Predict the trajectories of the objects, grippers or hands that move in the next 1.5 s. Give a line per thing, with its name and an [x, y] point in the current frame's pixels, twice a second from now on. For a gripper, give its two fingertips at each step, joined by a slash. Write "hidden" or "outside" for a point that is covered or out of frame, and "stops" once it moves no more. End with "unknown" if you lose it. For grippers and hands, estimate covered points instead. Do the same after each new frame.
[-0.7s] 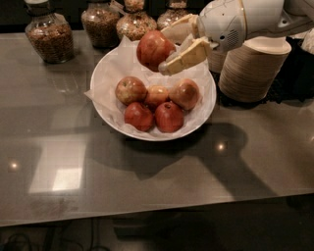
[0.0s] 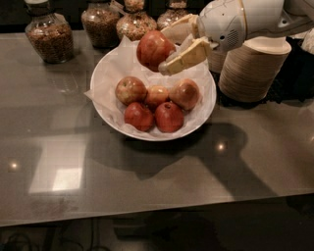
red apple: [156, 51] [156, 50] [156, 85] [157, 120]
robot gripper: [162, 69]/[156, 37] [162, 67]/[156, 37] [164, 70]/[158, 29] [166, 75]/[161, 22]

